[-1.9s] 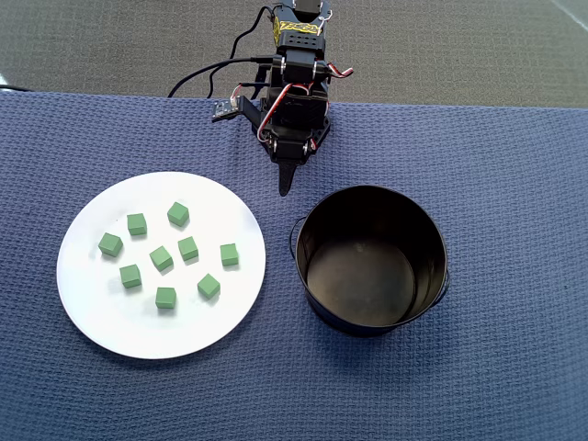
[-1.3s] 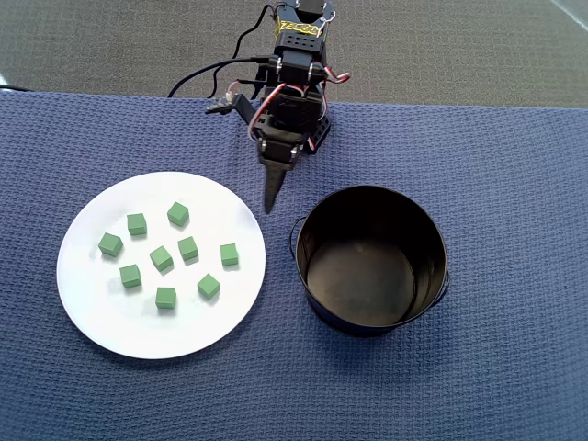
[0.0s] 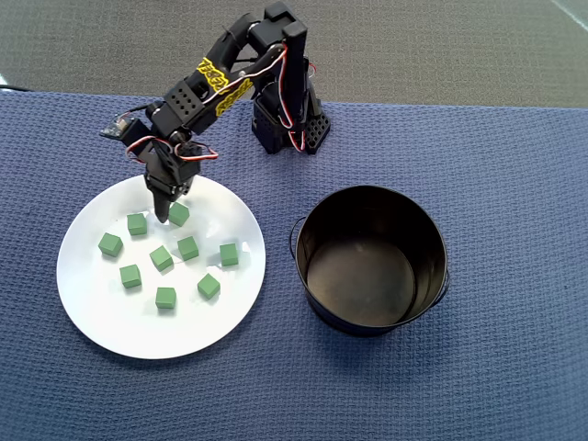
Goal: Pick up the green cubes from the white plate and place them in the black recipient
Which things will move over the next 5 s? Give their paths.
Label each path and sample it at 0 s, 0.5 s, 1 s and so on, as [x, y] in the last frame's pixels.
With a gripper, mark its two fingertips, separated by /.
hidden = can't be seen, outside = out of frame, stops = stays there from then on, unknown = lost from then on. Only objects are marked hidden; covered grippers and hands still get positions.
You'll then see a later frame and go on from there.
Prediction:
green cube: [178, 214] [179, 215] [179, 216] [182, 200] [273, 190] [346, 243] [372, 264] stops
gripper: [184, 198]/[172, 215] [178, 203]/[168, 216] [187, 207]/[180, 218] [188, 198]/[186, 201] [272, 188]/[271, 190] [347, 235]/[348, 238] [344, 233]/[365, 272] [241, 235]/[241, 275] [225, 236]/[228, 266] [220, 229]/[228, 255] [213, 237]/[218, 260]

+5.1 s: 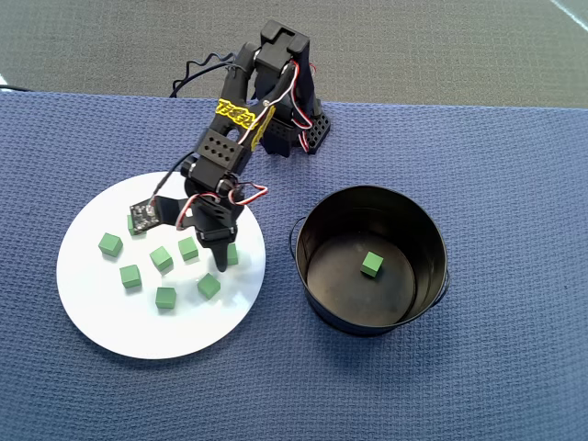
green cube: [229, 255] [229, 255] [224, 243] [300, 246] [356, 262] [356, 279] stops
green cube: [187, 248] [187, 248] [187, 248] [187, 248] [187, 248] [187, 248] [187, 248] [187, 248] [187, 247] [187, 246] [189, 232]
gripper: [215, 237]/[221, 261] [227, 241]/[232, 260] [225, 238]/[226, 241] [275, 226]/[275, 228] [357, 251]/[359, 256] [323, 239]/[331, 264] [200, 222]/[211, 244] [188, 232]/[207, 252] [185, 239]/[201, 261] [181, 243]/[185, 250] [188, 230]/[188, 232]

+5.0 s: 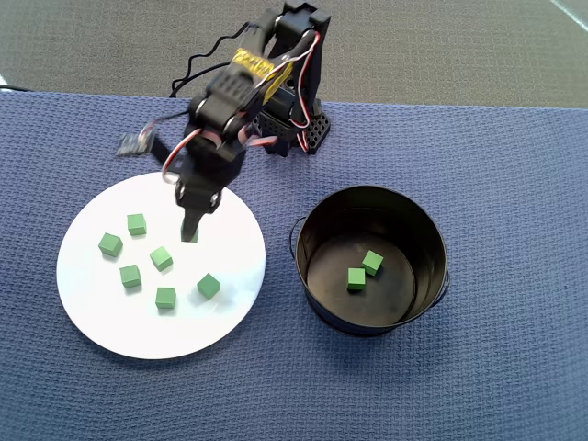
green cube: [356, 279] [356, 279] [371, 282] stops
green cube: [189, 232] [316, 235] [321, 267] stops
green cube: [209, 286] [209, 286] [209, 286] [209, 286] [209, 286] [209, 286] [209, 286] [209, 286] [210, 270] [228, 245] [275, 244]
gripper: [188, 230]/[188, 232] [314, 231]/[314, 234] [349, 242]/[366, 278] [196, 252]/[167, 277] [210, 259]/[187, 281] [213, 271]/[192, 294] [217, 280]/[200, 299] [218, 283]/[202, 300] [217, 277]/[215, 279] [280, 234]/[278, 236] [366, 237]/[372, 251]

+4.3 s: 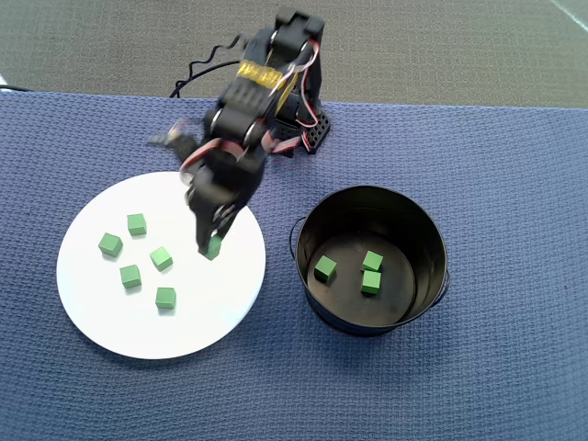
green cube: [210, 246] [256, 244] [303, 243] [349, 241] stops
green cube: [137, 224] [137, 224] [137, 224] [137, 224] [137, 224] [137, 224] [137, 224] [137, 224] [155, 223] [199, 220] [243, 222]
gripper: [215, 247]/[213, 249] [354, 237]/[355, 240] [343, 235]/[350, 267] [220, 230]/[225, 251] [187, 220]/[201, 239] [166, 216]/[177, 234] [146, 214]/[150, 234] [136, 214]/[138, 233] [132, 214]/[132, 218] [142, 212]/[141, 215] [255, 219]/[255, 222]

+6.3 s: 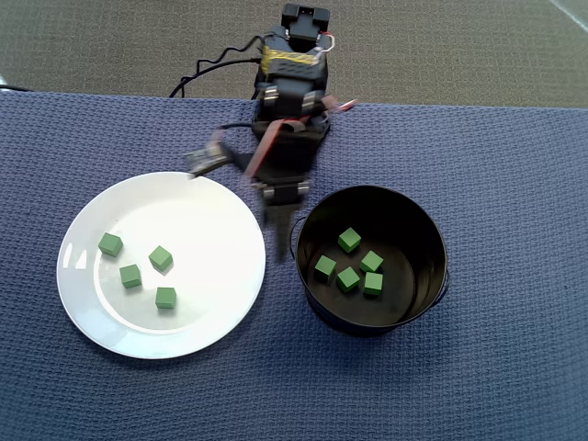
green cube: [161, 258] [161, 258] [161, 258] [161, 258] [161, 258] [160, 258] [179, 240] [198, 221] [241, 244] [291, 277] [330, 303]
gripper: [269, 233]/[279, 256] [191, 235]/[206, 257] [168, 241]/[180, 263] [166, 240]/[184, 260] [153, 243]/[172, 262] [149, 250]/[163, 263] [142, 255]/[144, 258] [182, 225]/[184, 228] [280, 212]/[281, 215] [348, 256]/[354, 263] [290, 254]/[300, 271]

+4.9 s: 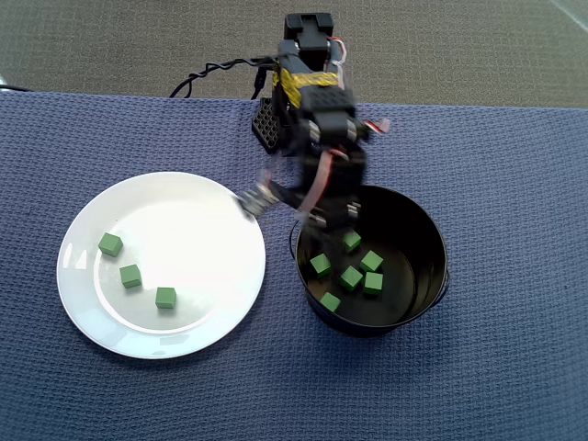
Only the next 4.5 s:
green cube: [165, 298] [165, 298] [165, 298] [165, 298] [165, 298] [169, 292] [184, 265] [275, 265] [353, 298] [359, 318]
gripper: [319, 257]/[334, 277] [183, 239]/[183, 241] [166, 265]/[161, 275] [160, 282]/[158, 304] [158, 287]/[154, 304] [168, 290]/[165, 302] [153, 268]/[151, 271] [276, 264]/[276, 267] [364, 269]/[370, 283] [285, 256]/[289, 299]

